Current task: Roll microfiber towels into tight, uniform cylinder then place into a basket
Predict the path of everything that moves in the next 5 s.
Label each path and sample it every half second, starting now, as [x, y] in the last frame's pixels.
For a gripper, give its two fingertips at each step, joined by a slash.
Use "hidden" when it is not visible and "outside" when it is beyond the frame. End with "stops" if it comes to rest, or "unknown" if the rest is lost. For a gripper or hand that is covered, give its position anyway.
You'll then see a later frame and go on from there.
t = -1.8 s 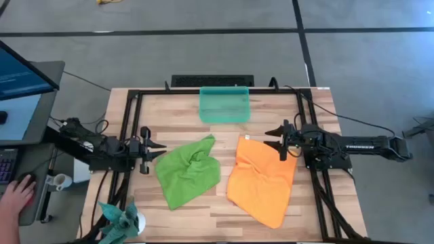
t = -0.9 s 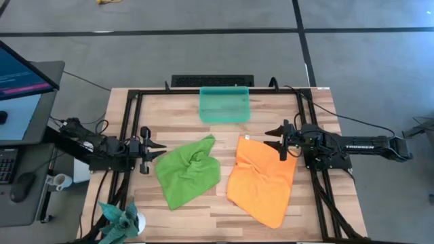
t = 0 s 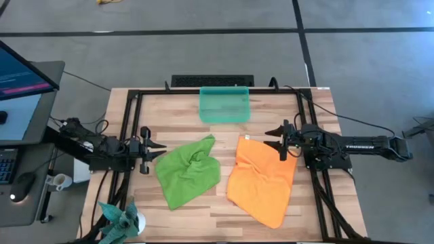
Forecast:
robot's left gripper: [167, 147]/[167, 150] [167, 147]/[167, 150] [167, 147]/[167, 150] [167, 147]/[167, 150] [167, 147]/[167, 150] [167, 147]/[167, 150] [167, 145]/[167, 151] [165, 135]/[167, 142] [165, 136]/[167, 145] [167, 145]/[167, 154] [167, 143]/[167, 152]

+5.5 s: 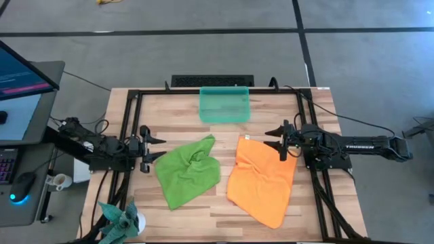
robot's left gripper: [166, 142]/[167, 151] [165, 140]/[165, 149] [163, 131]/[164, 142] [183, 159]/[182, 169] [180, 188]/[179, 198] [180, 202]/[179, 212] [177, 203]/[177, 213] [177, 201]/[177, 210] [177, 203]/[177, 205] [177, 209]/[177, 209] [176, 207]/[176, 207]

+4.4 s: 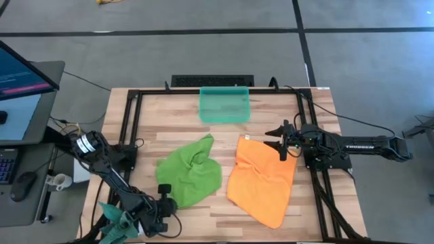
green microfiber towel: [189, 172] [189, 172] [189, 172] [190, 171] [190, 171] [190, 170] [190, 168] [190, 166] [189, 164] stops
robot's left gripper: [177, 208]/[177, 208] [176, 207]/[176, 207] [178, 204]/[178, 204] [180, 201]/[180, 201] [180, 202]/[180, 202] [182, 198]/[182, 198] [183, 192]/[183, 192] [184, 188]/[184, 188] [187, 181]/[187, 182] [189, 176]/[189, 176] [184, 173]/[184, 173]
robot's right gripper: [263, 142]/[264, 133] [263, 143]/[264, 133] [264, 151]/[263, 145] [273, 169]/[267, 158] [252, 177]/[248, 164] [226, 190]/[224, 176] [208, 197]/[206, 184] [204, 193]/[202, 181] [202, 193]/[200, 180] [202, 187]/[202, 175] [205, 185]/[205, 174]

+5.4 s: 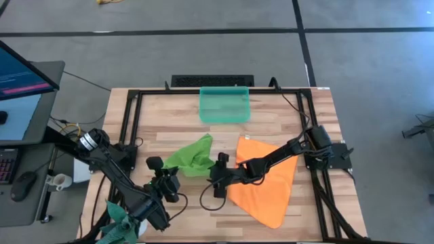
green microfiber towel: [191, 159] [191, 159] [192, 159] [192, 159] [192, 159] [191, 158] [190, 154] [192, 145] [192, 134] [192, 118] [202, 131]
robot's left gripper: [178, 167]/[178, 167] [177, 167]/[177, 167] [177, 167]/[177, 167] [177, 167]/[177, 167] [175, 168]/[175, 168] [166, 160]/[166, 160] [167, 142]/[167, 142] [170, 128]/[170, 128] [165, 116]/[165, 116] [161, 95]/[161, 95] [167, 129]/[167, 129]
robot's right gripper: [207, 179]/[208, 168] [215, 175]/[217, 164] [221, 170]/[224, 159] [224, 170]/[227, 160] [226, 166]/[226, 165] [226, 163]/[226, 162] [225, 141]/[225, 141] [223, 132]/[223, 132] [226, 120]/[226, 120] [228, 102]/[228, 102] [231, 140]/[231, 140]

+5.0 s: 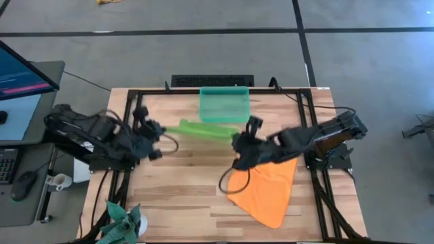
green microfiber towel: [202, 131] [201, 148] [199, 153] [200, 151] stops
robot's left gripper: [167, 129]/[167, 129] [161, 160]/[161, 160] [163, 160]/[163, 160] [169, 147]/[169, 147] [173, 140]/[173, 140] [177, 137]/[177, 137] [169, 144]/[169, 144] [165, 154]/[165, 154] [165, 148]/[165, 148] stops
robot's right gripper: [231, 140]/[231, 140] [226, 176]/[226, 175] [228, 171]/[228, 170] [229, 159]/[229, 159] [232, 147]/[232, 147] [233, 149]/[233, 149] [227, 160]/[227, 160] [228, 174]/[228, 173] [233, 159]/[233, 159] [232, 167]/[232, 167] [234, 165]/[234, 165]

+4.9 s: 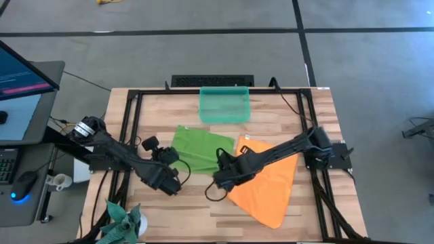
robot's left gripper: [165, 149]/[165, 149] [167, 145]/[167, 145] [162, 167]/[162, 167] [162, 169]/[162, 169] [162, 162]/[162, 162] [168, 149]/[168, 149] [169, 144]/[169, 144] [174, 139]/[174, 139] [173, 138]/[173, 139] [169, 136]/[171, 140] [172, 140]/[173, 143]
robot's right gripper: [234, 167]/[234, 167] [236, 168]/[236, 167] [234, 188]/[234, 188] [237, 199]/[237, 199] [234, 182]/[234, 182] [236, 162]/[237, 162] [232, 153]/[232, 153] [235, 150]/[235, 150] [234, 147]/[234, 147] stops

